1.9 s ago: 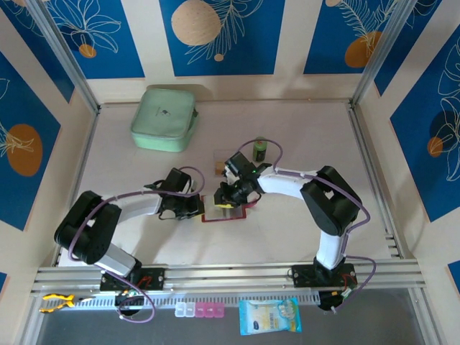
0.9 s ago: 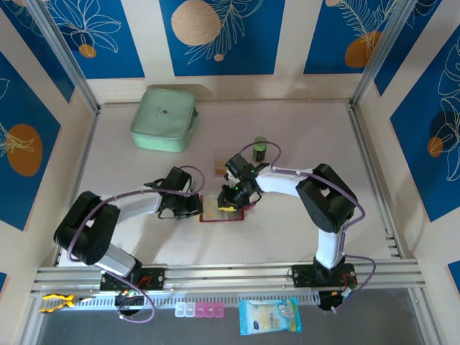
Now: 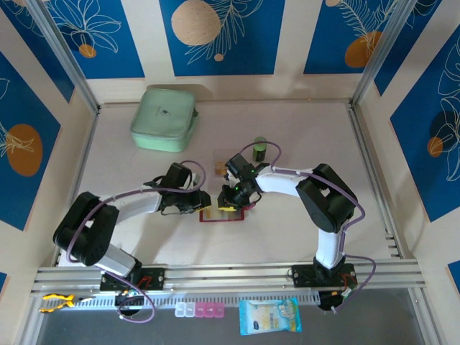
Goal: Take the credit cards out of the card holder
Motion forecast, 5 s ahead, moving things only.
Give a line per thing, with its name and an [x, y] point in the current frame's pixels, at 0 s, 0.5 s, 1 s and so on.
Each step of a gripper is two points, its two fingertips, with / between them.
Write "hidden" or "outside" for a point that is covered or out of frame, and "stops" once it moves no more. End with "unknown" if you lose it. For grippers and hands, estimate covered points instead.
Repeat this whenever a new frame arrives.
robot's left gripper: [206, 207]/[211, 205] [209, 208]/[214, 205] [217, 201]/[221, 199] [227, 200]/[235, 198] [229, 207]/[238, 205] [228, 205]/[238, 203] [215, 200]/[224, 196] [202, 205]/[209, 201] [204, 207]/[207, 206] stops
robot's right gripper: [221, 207]/[226, 208] [222, 208]/[227, 209] [228, 202]/[233, 203] [246, 198]/[250, 199] [252, 201]/[257, 202] [251, 202]/[256, 203] [237, 196]/[242, 197] [221, 200]/[227, 201] [219, 200]/[224, 201] [218, 204]/[223, 204] [216, 204]/[220, 205]

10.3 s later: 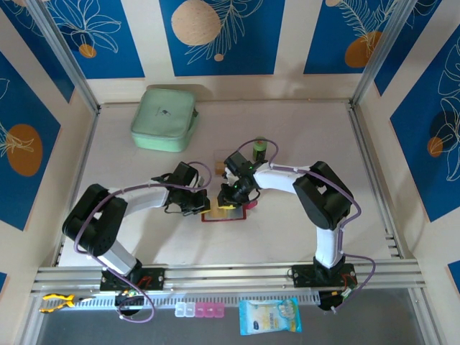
gold credit card: [220, 207] [220, 207] [220, 207] [220, 207] [220, 207] [220, 207] [224, 205] [228, 203] [236, 180] [234, 168] [232, 161]
robot's left gripper: [209, 210]/[209, 210] [209, 209]/[209, 209] [213, 205]/[213, 205] [212, 208]/[213, 208] [212, 208]/[213, 208] [212, 208]/[213, 208] [212, 208]/[213, 208] [212, 208]/[213, 208] [211, 207]/[212, 207] [207, 202]/[210, 201] [197, 205]/[200, 204]
robot's right gripper: [222, 206]/[225, 207] [222, 206]/[226, 206] [225, 202]/[229, 203] [225, 204]/[230, 204] [225, 207]/[229, 208] [224, 207]/[227, 208] [227, 203]/[229, 204] [233, 200]/[234, 200] [239, 179]/[240, 179] [240, 167]/[240, 166] [237, 158]/[237, 158]

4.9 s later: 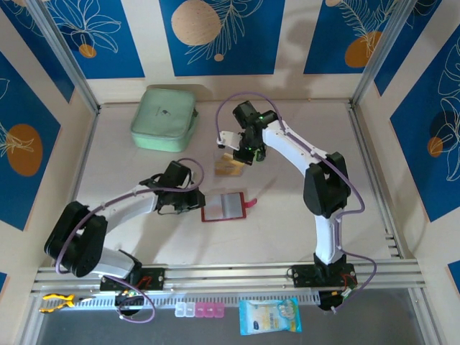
robot's right gripper: [238, 159]/[238, 158] [237, 160]/[237, 160] [236, 161]/[237, 158] [230, 162]/[231, 159] [225, 184]/[225, 184] [224, 195]/[224, 195] [212, 201]/[218, 202] [212, 207]/[217, 208] [215, 206]/[220, 207] [218, 206]/[222, 207] [219, 207]/[222, 208]

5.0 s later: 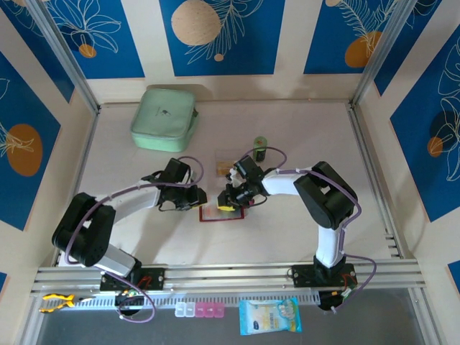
robot's left gripper: [201, 204]/[206, 202] [207, 206]/[213, 203] [210, 206]/[214, 203] [211, 202]/[215, 200] [221, 196]/[228, 192] [230, 200]/[241, 196] [232, 203]/[243, 198] [227, 195]/[238, 191] [205, 199]/[214, 194] [206, 205]/[208, 203] [206, 207]/[207, 207]
robot's right gripper: [219, 207]/[222, 208] [219, 206]/[222, 208] [219, 206]/[222, 208] [221, 203]/[224, 205] [233, 192]/[237, 194] [247, 193]/[252, 195] [250, 196]/[256, 199] [243, 198]/[249, 201] [228, 200]/[232, 201] [220, 204]/[223, 205] [218, 204]/[222, 205]

